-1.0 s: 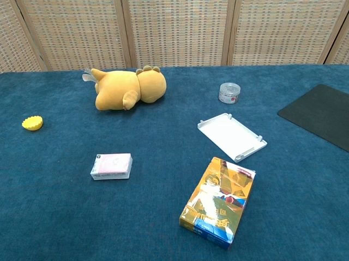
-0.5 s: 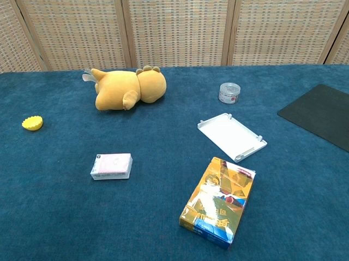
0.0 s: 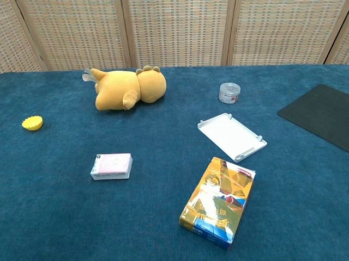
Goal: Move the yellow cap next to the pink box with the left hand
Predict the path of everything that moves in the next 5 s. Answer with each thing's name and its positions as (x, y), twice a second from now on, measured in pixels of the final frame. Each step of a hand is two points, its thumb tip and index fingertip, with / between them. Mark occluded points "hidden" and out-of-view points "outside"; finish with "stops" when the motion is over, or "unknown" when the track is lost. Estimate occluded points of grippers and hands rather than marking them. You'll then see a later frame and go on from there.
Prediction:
yellow ridged cap: (33, 123) (33, 123) (33, 123) (33, 123) (33, 123) (32, 124) (25, 128) (25, 113) (65, 117) (80, 131) (76, 151)
left robot hand: outside (0, 92)/(13, 63) (17, 117)/(32, 91) (27, 128)/(39, 107) (26, 129)/(36, 112) (33, 131)/(41, 117) (25, 135)/(34, 121) (26, 120)/(33, 107) (64, 126)/(74, 111) (78, 141)/(91, 124) (74, 162)/(88, 145)

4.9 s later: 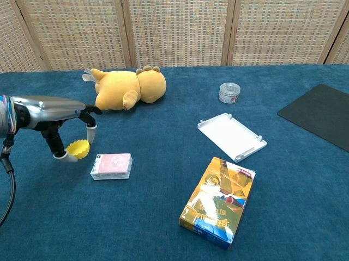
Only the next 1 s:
yellow ridged cap: (78, 150) (68, 159) (67, 165)
left robot hand: (76, 160)/(90, 143) (65, 170)/(81, 153) (62, 175)/(90, 144)

